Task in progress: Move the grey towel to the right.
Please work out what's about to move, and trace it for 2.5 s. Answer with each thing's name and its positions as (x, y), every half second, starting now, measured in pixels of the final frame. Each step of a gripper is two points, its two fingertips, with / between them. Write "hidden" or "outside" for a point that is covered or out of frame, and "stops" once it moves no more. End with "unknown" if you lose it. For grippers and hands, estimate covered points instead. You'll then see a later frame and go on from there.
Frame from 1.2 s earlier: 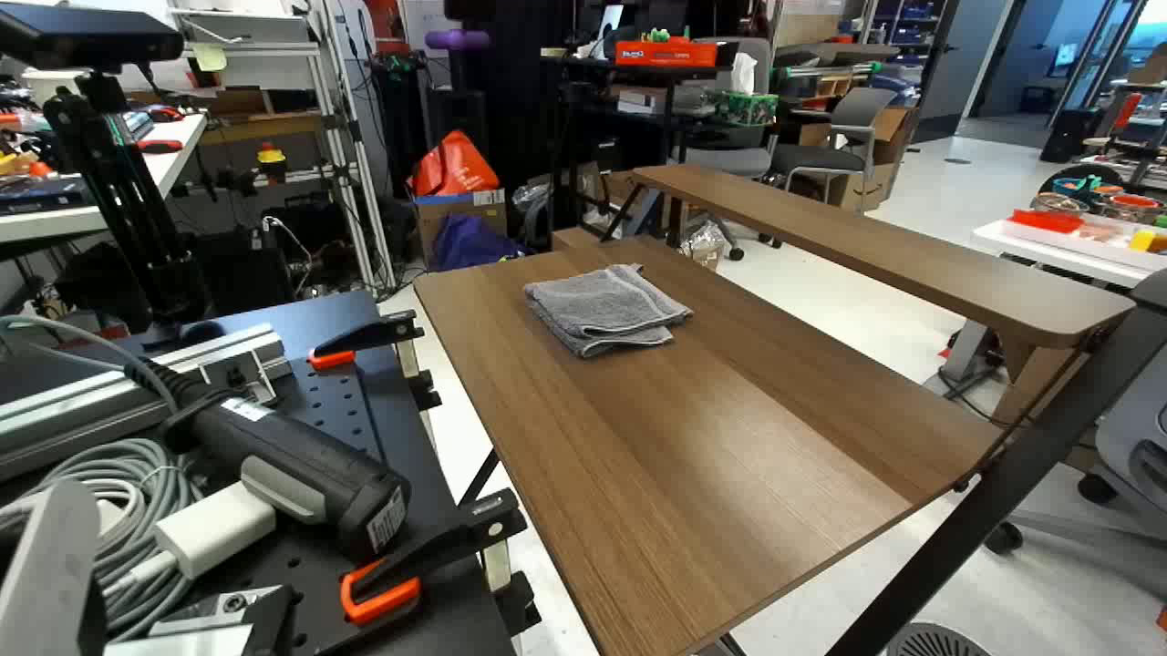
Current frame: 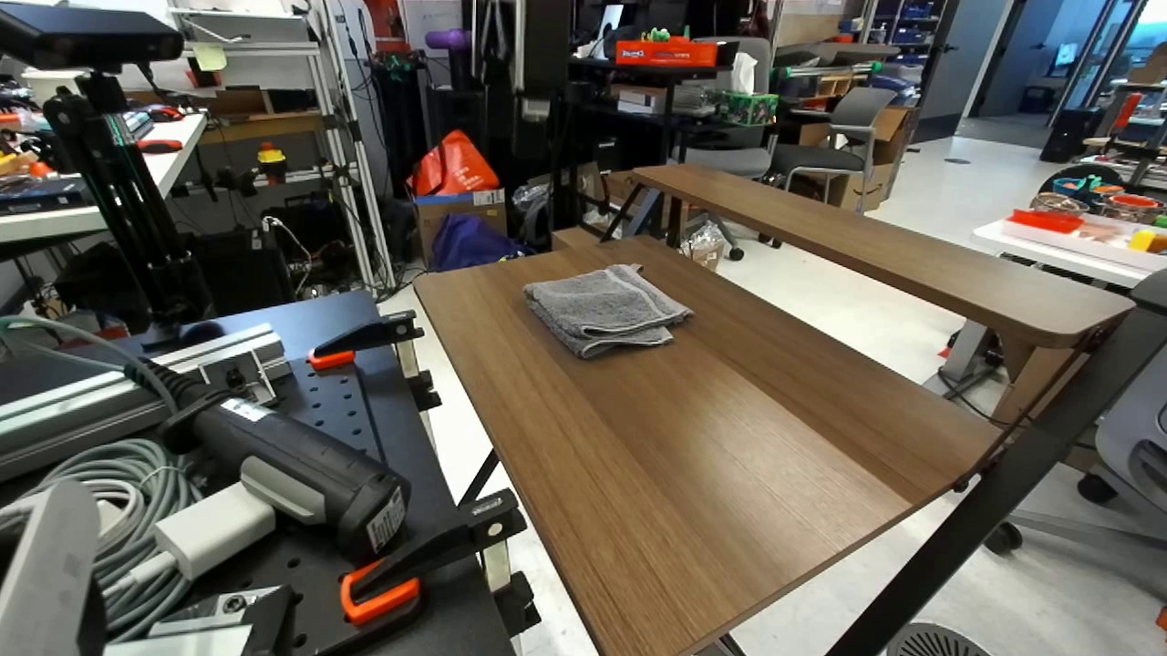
grey folded towel: (607, 308) (607, 308) (607, 308) (611, 310) (641, 328) (702, 371)
black robot gripper: (496, 149)/(532, 160) (529, 215)/(570, 229) (561, 264)/(603, 281) (586, 282)/(623, 306) (622, 307)/(655, 338) (687, 344)/(711, 386)

